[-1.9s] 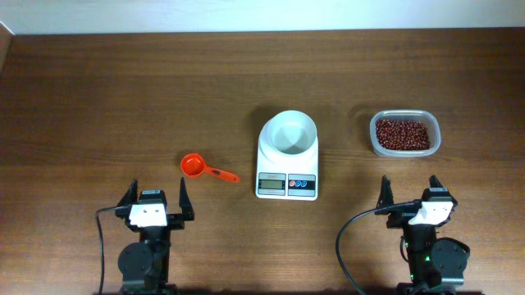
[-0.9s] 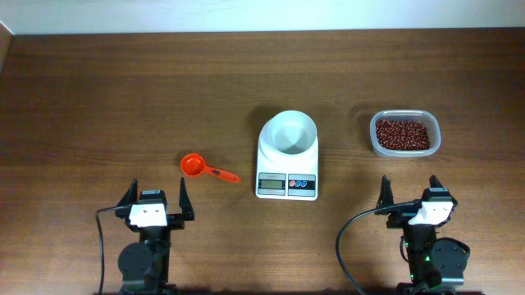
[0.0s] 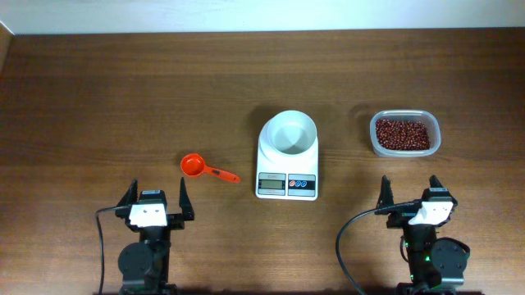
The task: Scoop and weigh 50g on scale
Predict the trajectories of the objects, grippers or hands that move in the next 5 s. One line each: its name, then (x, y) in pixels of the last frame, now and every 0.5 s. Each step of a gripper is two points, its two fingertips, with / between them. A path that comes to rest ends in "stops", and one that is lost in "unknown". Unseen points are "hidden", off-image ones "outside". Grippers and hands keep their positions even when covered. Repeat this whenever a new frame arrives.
robot's left gripper: (137, 181)/(182, 179) (137, 181)/(182, 179) (137, 181)/(182, 179) (125, 167)/(177, 169) (107, 164)/(165, 165) (108, 134)/(164, 133) (176, 128)/(215, 137) (156, 174)/(180, 143) (169, 184)/(186, 161) (179, 181)/(192, 165) (184, 179)/(194, 166)

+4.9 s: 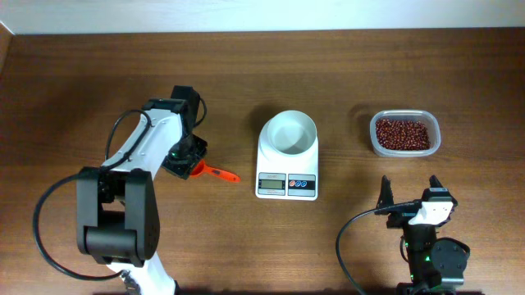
orange measuring scoop: (205, 169) (206, 172) (206, 177) (203, 182) (191, 171) (181, 163) (180, 168) (181, 166) (200, 168) (227, 173) (246, 173)
robot's left gripper: (185, 177)/(194, 165) (192, 176)/(192, 176) (193, 175)/(193, 175) (186, 199)/(186, 199) (172, 171)/(172, 171) (161, 164)/(161, 164) (159, 178)/(159, 178) (159, 175)/(159, 175) (182, 181)/(182, 181) (207, 185)/(207, 185) (230, 181)/(230, 181)
robot's right gripper: (386, 177)/(430, 177) (386, 177)/(430, 177) (386, 177)/(430, 177) (386, 177)/(430, 177) (386, 177)/(430, 177) (358, 187)/(381, 182) (355, 190)/(358, 195) (349, 185)/(358, 196) (334, 178)/(340, 187) (297, 201)/(308, 203) (289, 188)/(294, 196)

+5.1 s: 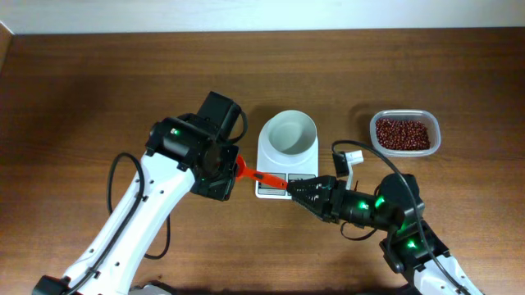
orange measuring scoop: (249, 173) (266, 177) (274, 182) (273, 185) (273, 186) (273, 187) (275, 188) (276, 189) (283, 181) (316, 182) (363, 176)
robot's left gripper: (231, 182)/(231, 182) (247, 182)/(247, 182) (256, 189)/(256, 189) (255, 192)/(255, 192) (255, 192)/(255, 192) (255, 192)/(255, 192) (254, 194)/(254, 194) (249, 204)/(258, 185) (242, 215)/(262, 173) (237, 212)/(257, 171) (235, 215)/(254, 176)
robot's right gripper: (289, 187)/(293, 194) (280, 194)/(284, 198) (281, 188)/(284, 191) (283, 183)/(286, 186) (282, 187)/(284, 188) (280, 190)/(281, 191) (280, 191)/(280, 192) (281, 193)/(281, 193) (288, 190)/(288, 190) (323, 189)/(323, 189) (372, 186)/(373, 186)

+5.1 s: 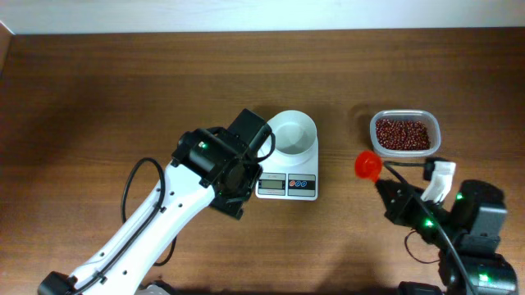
orange measuring scoop: (373, 174) (389, 154) (397, 151) (405, 152) (413, 154) (418, 155) stops
robot's left gripper: (238, 208)/(249, 185) (241, 184)/(241, 184) (271, 174)/(271, 174) (288, 179)/(288, 179) (298, 188)/(298, 188) (298, 189)/(298, 189) (295, 184)/(295, 184) (291, 180)/(291, 180) (296, 184)/(296, 184) stops
robot's right gripper: (381, 181)/(381, 181) (392, 166)/(392, 167) (400, 165)/(400, 165) (411, 169)/(411, 169) (417, 169)/(417, 169) stops

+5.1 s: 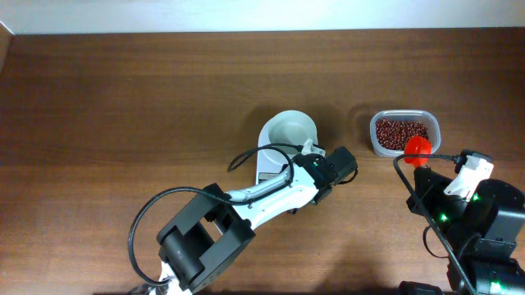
orange measuring scoop: (419, 156) (419, 156) (419, 156) (419, 156) (416, 157) (414, 156) (412, 157) (409, 159) (405, 162) stops
robot's left gripper: (293, 183)/(293, 183) (293, 183)/(293, 183) (294, 182)/(294, 182) (286, 188)/(286, 188) (288, 164)/(289, 165) (220, 150)/(264, 171) (234, 141)/(258, 183) (234, 146)/(254, 190) (234, 146)/(254, 190) (204, 148)/(227, 188) (216, 152)/(233, 194)
robot's right gripper: (418, 170)/(419, 170) (418, 170)/(419, 170) (418, 170)/(419, 170) (418, 170)/(419, 170) (414, 170)/(415, 170) (415, 167)/(415, 167) (411, 167)/(412, 167) (407, 167)/(407, 167) (406, 171)/(406, 171) stops

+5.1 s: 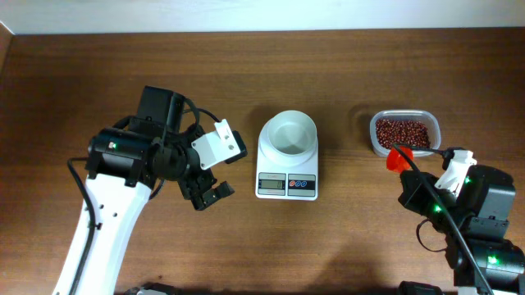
orange measuring scoop: (402, 165) (402, 166) (401, 167) (401, 169) (411, 157) (419, 134) hidden hidden hidden hidden hidden
robot's right gripper: (404, 174)/(404, 174) (404, 175)/(404, 175) (401, 175)/(401, 176) (403, 180)/(403, 181) (409, 168)/(410, 168) (425, 132)/(425, 132) (424, 134)/(425, 134) (413, 140)/(414, 140) (411, 143)/(412, 143) (421, 142)/(421, 142) (428, 140)/(429, 140)

